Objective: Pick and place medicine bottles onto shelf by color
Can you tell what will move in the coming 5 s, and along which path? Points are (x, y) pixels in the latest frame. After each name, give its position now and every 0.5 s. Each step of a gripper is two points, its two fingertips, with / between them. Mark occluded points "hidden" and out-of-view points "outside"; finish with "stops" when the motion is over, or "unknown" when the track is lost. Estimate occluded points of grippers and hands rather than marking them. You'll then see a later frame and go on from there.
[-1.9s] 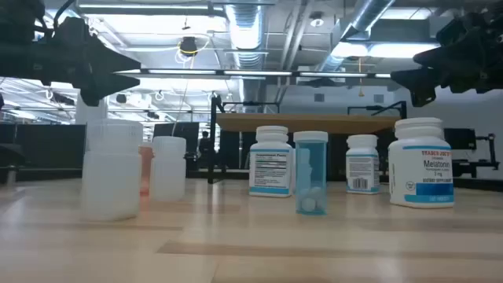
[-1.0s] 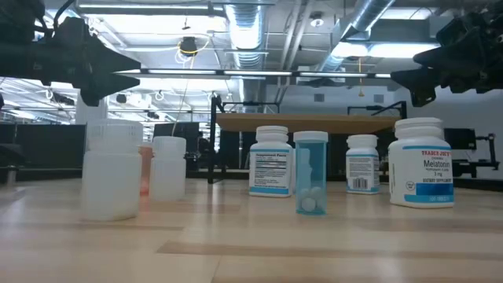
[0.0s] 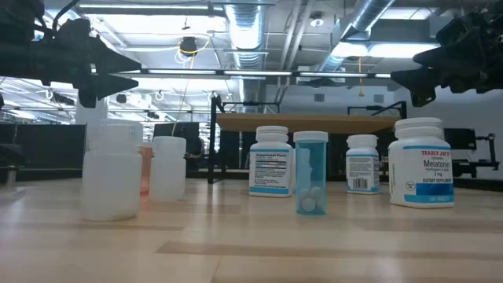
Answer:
yellow pill bottle: hidden hidden hidden hidden hidden hidden hidden hidden (186, 86) (230, 93) (249, 102)
robot's left gripper: (139, 84)/(142, 70) (139, 85)/(142, 69) (139, 87)/(142, 68) (148, 33)/(144, 8) (161, 78)/(164, 64) (132, 131)/(120, 124) (144, 160)/(132, 162) (141, 160)/(136, 160) (186, 77)/(186, 74) (241, 68)/(242, 66) (247, 104)/(249, 102)
robot's right gripper: (411, 64)/(389, 82) (407, 33)/(387, 59) (399, 33)/(384, 62) outside (380, 35)/(378, 54) (368, 21)/(366, 42) stops

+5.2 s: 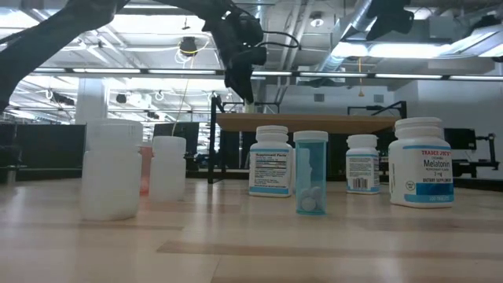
pink pill bottle: (143, 169) (143, 169) (143, 169) (143, 169) (143, 169) (143, 169) (143, 169) (143, 168) (144, 166) (211, 83) (237, 77)
robot's left gripper: (248, 102)/(249, 101) (248, 103)/(250, 101) (258, 88)/(261, 85) (231, 33)/(228, 19) (159, 41)/(146, 20) (105, 124)/(78, 110) (148, 157)/(123, 153) (159, 161)/(135, 158) (151, 159)/(140, 157) (212, 80)/(207, 76) (236, 72)/(236, 70)

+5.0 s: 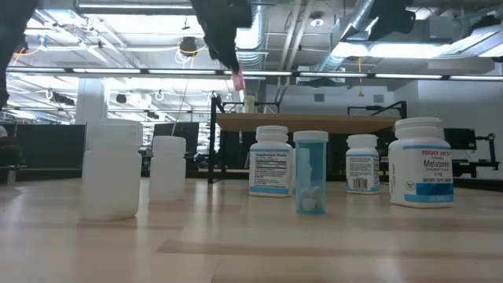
pink pill bottle: (237, 77) (237, 88) (237, 99) (251, 110) (252, 111) (252, 111) (254, 111) stops
robot's left gripper: (236, 72)/(236, 70) (232, 93)/(232, 91) (231, 94)/(231, 92) (233, 94)/(233, 91) (235, 88)/(235, 83) (212, 33)/(213, 25) (179, 23)/(178, 14) (154, 27)/(153, 15) stops
robot's right gripper: (369, 20)/(369, 42) (369, 20)/(370, 42) (369, 20)/(370, 42) (369, 20)/(370, 42) (370, 21)/(371, 43) (309, 38)/(311, 54) (268, 60)/(274, 68) (261, 90)/(265, 95) (264, 99)/(266, 104) (263, 104)/(265, 108) (259, 112)/(262, 116)

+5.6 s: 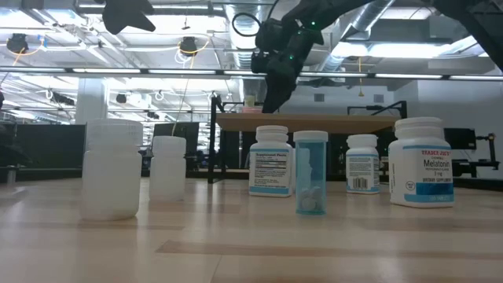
pink pill bottle: (258, 111) (276, 104) (294, 98) (281, 77) (253, 54) (236, 44) (229, 45) (227, 43) (227, 43) (233, 33) hidden
robot's left gripper: (155, 29)/(154, 15) (155, 29)/(153, 15) (155, 29)/(153, 15) (161, 43)/(161, 29) (197, 51)/(195, 36) (215, 52)/(215, 30) (222, 60)/(221, 38) (226, 45)/(225, 39) (225, 46)/(224, 39) (231, 38)/(231, 32) outside
robot's right gripper: (264, 115)/(265, 116) (292, 99)/(293, 101) (317, 97)/(315, 98) (292, 76)/(291, 78) (266, 52)/(266, 57) (252, 52)/(253, 57) (242, 48)/(243, 53) (241, 47)/(242, 53) (241, 46)/(243, 53) (251, 21)/(254, 35) outside

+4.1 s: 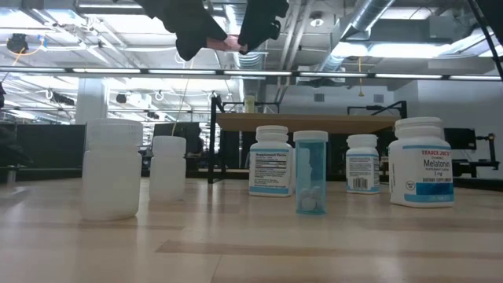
pink pill bottle: (227, 43) (234, 31) hidden hidden hidden hidden hidden hidden hidden hidden hidden
robot's left gripper: (225, 46)/(224, 40) (233, 36)/(232, 30) outside outside outside outside outside outside outside outside outside
robot's right gripper: (242, 46)/(244, 54) (253, 3)/(256, 20) outside outside outside outside outside outside outside outside outside

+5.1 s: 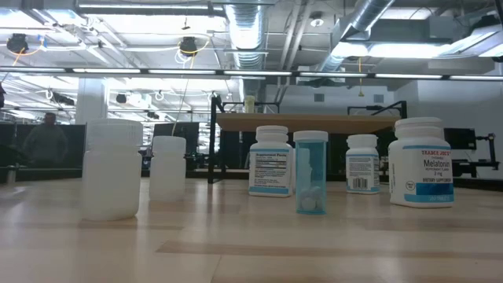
pink pill bottle: hidden (257, 36) (258, 82) (261, 94) (265, 98) (269, 100) stops
robot's right gripper: outside (260, 29)/(261, 34) (258, 83)/(260, 85) (264, 91)/(265, 92) (268, 93)/(268, 94) (269, 93)/(270, 94) (268, 92)/(269, 94) (269, 91)/(269, 94) (269, 92)/(270, 95) (269, 82)/(270, 87) (298, 33)/(300, 44)

